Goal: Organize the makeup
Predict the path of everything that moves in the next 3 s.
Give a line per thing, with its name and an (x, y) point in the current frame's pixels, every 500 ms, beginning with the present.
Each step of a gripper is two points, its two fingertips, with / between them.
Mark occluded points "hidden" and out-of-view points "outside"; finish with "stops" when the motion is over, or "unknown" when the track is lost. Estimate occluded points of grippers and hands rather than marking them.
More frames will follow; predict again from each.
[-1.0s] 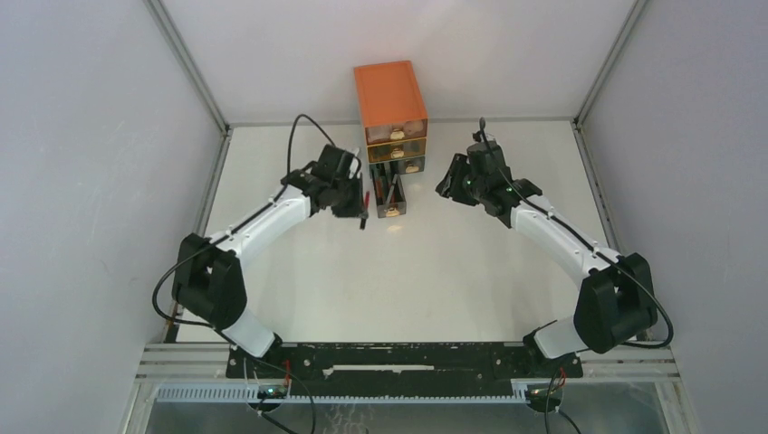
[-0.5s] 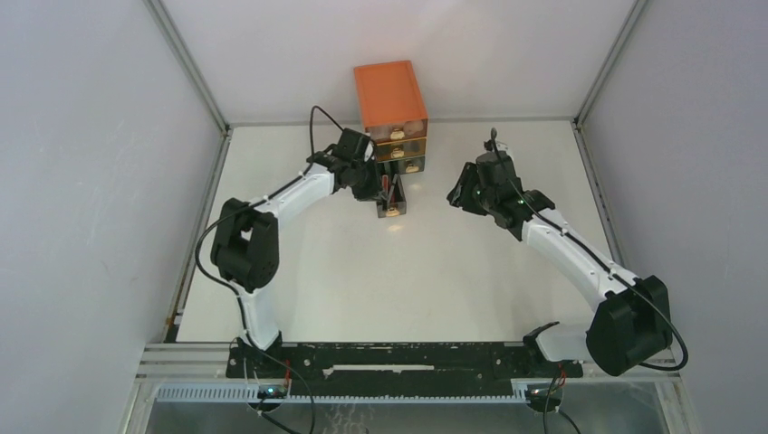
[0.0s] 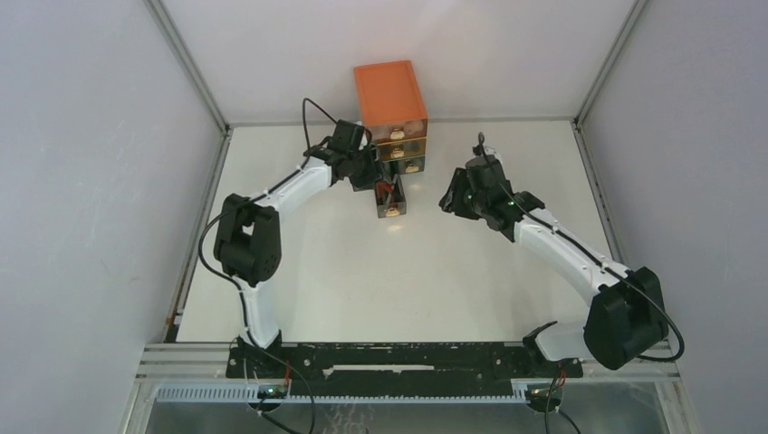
small translucent drawer with gold handle: (389, 192) (389, 192) (387, 190) (383, 170) (380, 162) stops
robot's left gripper: (376, 186)/(390, 181) (346, 186)/(360, 182) (309, 215)/(324, 209) (299, 219)/(315, 213) (296, 221)/(312, 214) (286, 216)/(309, 208) (259, 203)/(293, 188)
robot's right gripper: (441, 204)/(453, 207) (404, 221)/(404, 221) (394, 216)/(394, 216) (387, 182)/(387, 182) (383, 175)/(383, 175) (420, 158)/(427, 159) (528, 170)/(562, 190)

